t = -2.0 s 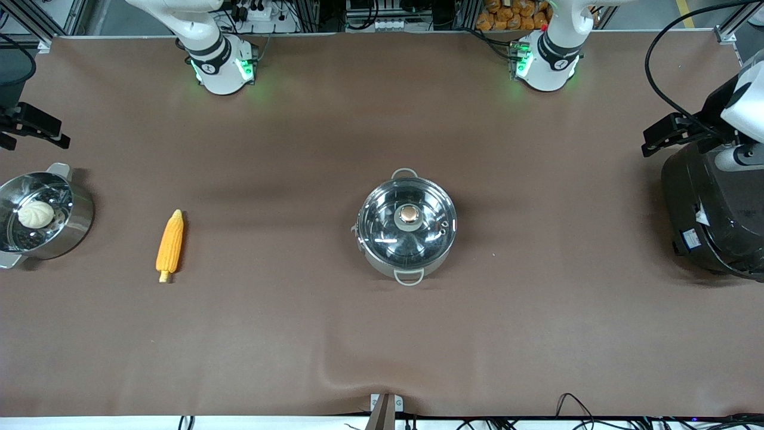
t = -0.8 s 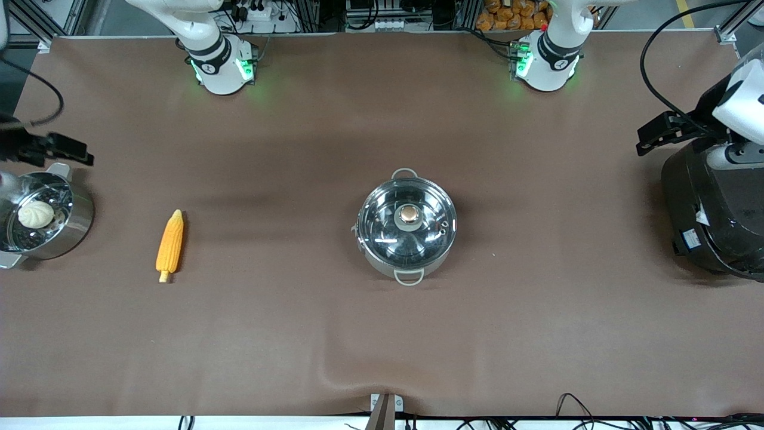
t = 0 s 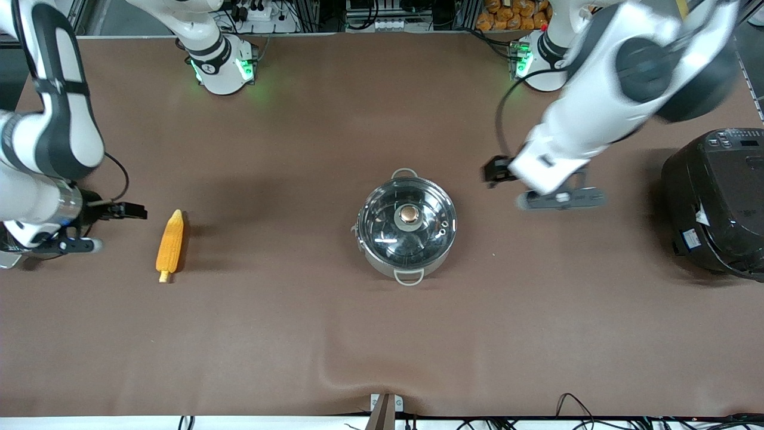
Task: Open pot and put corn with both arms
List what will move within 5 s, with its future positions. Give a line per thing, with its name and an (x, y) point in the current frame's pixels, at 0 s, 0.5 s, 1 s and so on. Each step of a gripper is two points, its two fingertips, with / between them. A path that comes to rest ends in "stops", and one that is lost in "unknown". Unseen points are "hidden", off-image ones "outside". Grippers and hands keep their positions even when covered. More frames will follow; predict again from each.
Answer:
yellow corn cob: (171, 245) (171, 245) (171, 245) (171, 245) (171, 245) (175, 237) (180, 228) (193, 220) (221, 213) (293, 201) (350, 201)
glass pot lid: (408, 221) (408, 221) (408, 221) (408, 221) (408, 221) (408, 221) (408, 221) (428, 220) (483, 219) (554, 225) (584, 233)
robot's left gripper: (490, 185)/(534, 183) (419, 201)/(458, 194) (395, 215)/(431, 207) (391, 217)/(427, 210) (392, 219)/(424, 213) (395, 219)/(420, 214) (398, 219)/(417, 215) (406, 218)/(425, 214) (473, 213)/(495, 209) (555, 221)/(578, 219) (586, 231)/(607, 231)
robot's right gripper: (109, 217)/(144, 216) (127, 238)/(159, 237) (146, 247)/(175, 246) (152, 245)/(181, 245) (165, 242)/(182, 242) (164, 238)/(177, 239) (166, 226)/(178, 226) (190, 216)/(203, 217) (218, 208)/(232, 211) (293, 196)/(306, 201) (348, 193)/(362, 198)

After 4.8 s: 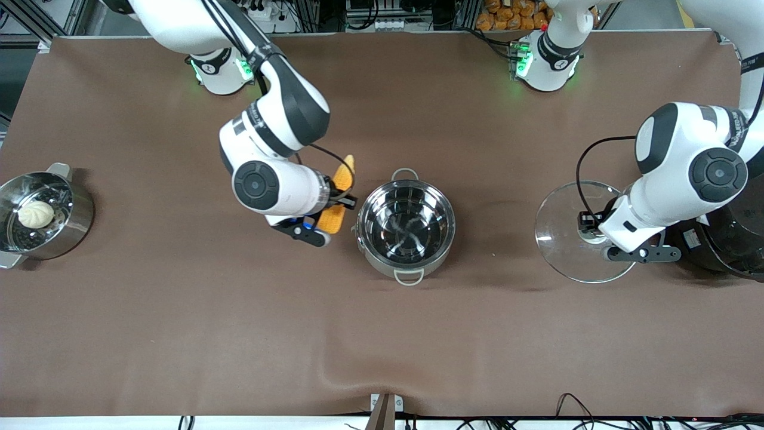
yellow corn cob: (337, 198) (379, 205) (394, 214) (405, 220) (405, 223) (405, 226) stops
glass pot lid: (587, 232) (578, 235) (569, 232) (561, 229) stops
robot's left gripper: (584, 229)/(606, 228) (576, 231)/(595, 231) (566, 227)/(584, 227) (560, 225)/(577, 225) (558, 225)/(575, 225) (554, 227)/(583, 227) (579, 228)/(615, 227) (610, 214)/(652, 211) (653, 184)/(703, 178) (670, 135)/(724, 127) (670, 101)/(723, 95)
robot's right gripper: (334, 192)/(347, 197) (377, 199)/(390, 204) (398, 212)/(410, 217) (404, 215)/(416, 220) (404, 217)/(416, 220) (403, 222)/(415, 225) (394, 221)/(420, 228) (388, 216)/(419, 224) (337, 213)/(371, 220) (240, 216)/(276, 215) (144, 193)/(183, 188)

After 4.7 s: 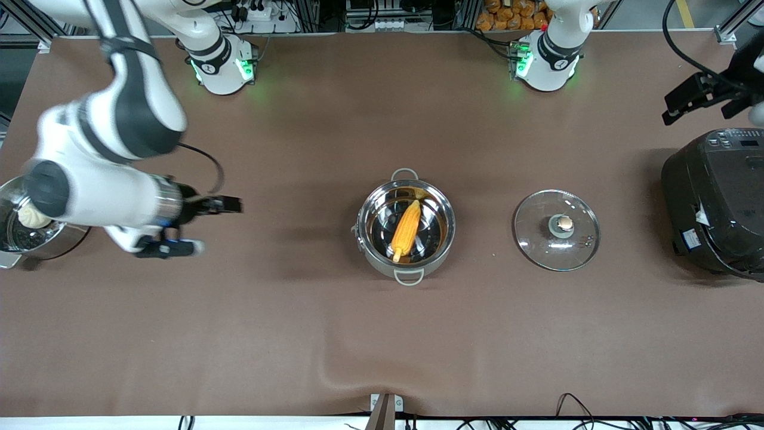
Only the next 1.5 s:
robot's left gripper: (667, 122)/(722, 115) (662, 93)/(716, 88) (644, 97)/(699, 94) (653, 135)/(705, 130)
robot's right gripper: (203, 211)/(240, 208) (120, 179)/(163, 174) (61, 148)/(109, 148) (37, 137)/(85, 138)

